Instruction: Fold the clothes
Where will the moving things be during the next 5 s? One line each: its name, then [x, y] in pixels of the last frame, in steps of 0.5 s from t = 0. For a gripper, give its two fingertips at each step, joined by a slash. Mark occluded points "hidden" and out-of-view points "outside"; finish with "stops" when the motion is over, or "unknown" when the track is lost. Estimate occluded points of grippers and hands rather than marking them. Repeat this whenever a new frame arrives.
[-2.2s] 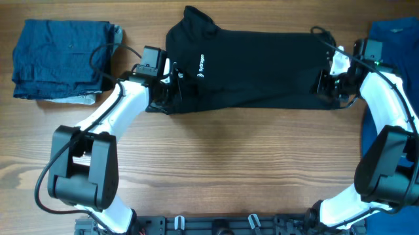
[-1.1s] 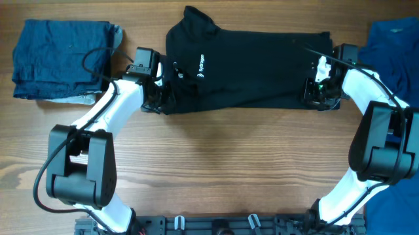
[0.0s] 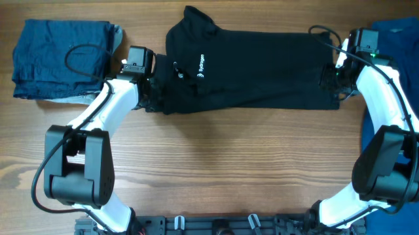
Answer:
robot's left gripper: [149, 98]/[150, 97] [149, 98]/[151, 97] [158, 84]/[161, 83] [132, 86]/[136, 84] [124, 91]/[140, 81] [132, 89]/[149, 80] [130, 90]/[149, 80] [129, 90]/[148, 80] [129, 90]/[148, 80] [136, 92]/[156, 83] [152, 105]/[174, 97]
robot's right gripper: [322, 82]/[338, 86] [320, 82]/[337, 84] [313, 72]/[324, 72] [222, 74]/[230, 67] [196, 94]/[208, 75] [199, 94]/[207, 80] [199, 87]/[205, 76] [204, 76]/[204, 76] [225, 47]/[226, 46] [227, 59]/[250, 47] [296, 80]/[325, 81]

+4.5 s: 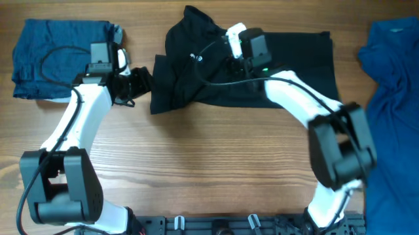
robot's left gripper: [136, 92]/[156, 83] [152, 105]/[174, 97] [157, 109]/[168, 104] [155, 110]/[167, 105] [153, 107]/[153, 107] [139, 98]/[142, 97] [130, 92]/[133, 92] [119, 95]/[127, 95] [154, 76]/[156, 76] [156, 91]/[157, 91] [136, 86]/[139, 85]
robot's right gripper: [227, 59]/[250, 47] [296, 80]/[325, 81] [305, 84]/[332, 87] [306, 102]/[321, 105] [315, 99]/[317, 100] [315, 99]/[317, 100] [315, 99]/[317, 100] [314, 99]/[318, 100] [312, 90]/[326, 94] [312, 98]/[316, 99] [314, 102]/[325, 105]

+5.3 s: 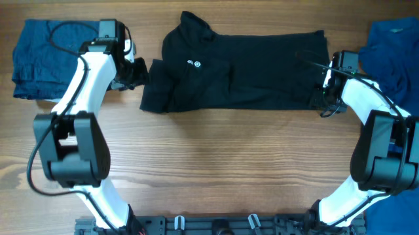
robot's left gripper: [135, 83]/[148, 80] [144, 95]/[155, 92] [145, 97]/[156, 94] [153, 99]/[153, 99] [135, 96]/[135, 96] [131, 81]/[137, 77] [188, 79]/[188, 79] [173, 86]/[173, 86] [170, 86]/[170, 86] [155, 64]/[161, 62] [160, 69]/[160, 69]
robot's right gripper: [314, 102]/[326, 105] [314, 102]/[328, 105] [314, 102]/[328, 106] [314, 102]/[328, 106] [314, 102]/[328, 105] [308, 93]/[333, 100] [303, 84]/[304, 84] [298, 96]/[305, 98] [318, 49]/[337, 51] [314, 78]/[317, 78] [314, 82]/[317, 82]

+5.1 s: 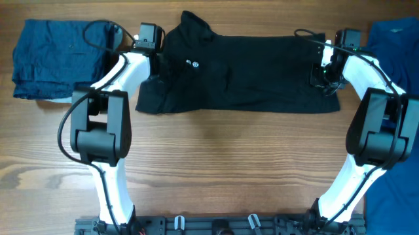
robot's left gripper: [159, 72]/[159, 72] [146, 93]/[146, 93] [154, 73]/[154, 73] [182, 85]/[191, 83] [181, 83]/[189, 83] [184, 81]/[184, 81] [168, 74]/[168, 74] [169, 84]/[173, 84] [167, 100]/[178, 99] [163, 105]/[163, 105] [156, 106]/[157, 106]
robot's right gripper: [315, 83]/[317, 84] [318, 93]/[322, 94] [307, 85]/[319, 88] [307, 95]/[323, 98] [308, 97]/[323, 100] [308, 97]/[324, 100] [308, 97]/[324, 100] [307, 98]/[325, 101] [305, 100]/[325, 104] [323, 94]/[338, 98] [324, 100]/[328, 101]

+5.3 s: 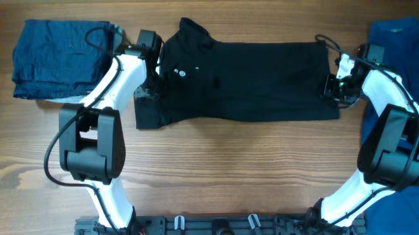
black polo shirt: [238, 80] [238, 81] [238, 82] [238, 82] [238, 82] [238, 83] [236, 89] stops
robot's left gripper: [154, 97]/[165, 96] [199, 76]/[199, 76] [195, 74]/[195, 74] [164, 49]/[170, 47] [158, 76]/[158, 76] [164, 79]/[164, 79] [155, 90]/[156, 90] [167, 20]/[185, 21] [174, 37]/[191, 40] [182, 35]/[198, 38] [184, 36]/[198, 39]
robot's right gripper: [317, 91]/[330, 95] [270, 89]/[273, 89] [265, 110]/[266, 110] [266, 84]/[281, 85] [312, 54]/[321, 55] [307, 79]/[312, 79] [312, 87]/[329, 88] [319, 44]/[347, 46] [313, 51]/[339, 53] [309, 54]/[335, 56] [315, 58]/[323, 59]

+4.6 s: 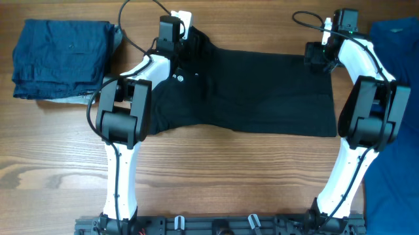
black polo shirt: [236, 90] [236, 90] [235, 93] [230, 104] [228, 107] stops
robot's left gripper: [183, 35]/[199, 38] [187, 37]/[195, 38] [185, 26]/[185, 26] [169, 82]/[169, 82] [163, 116]/[163, 116] [143, 117]/[165, 113] [177, 87]/[179, 87] [183, 93]/[183, 93] stops
robot's right gripper: [308, 57]/[333, 58] [316, 58]/[320, 59] [319, 61]/[319, 61] [323, 85]/[323, 85] [314, 106]/[315, 106] [310, 95]/[328, 99] [305, 103]/[306, 103] [304, 90]/[304, 90] [319, 128]/[319, 128] [307, 107]/[307, 107] [304, 94]/[304, 94]

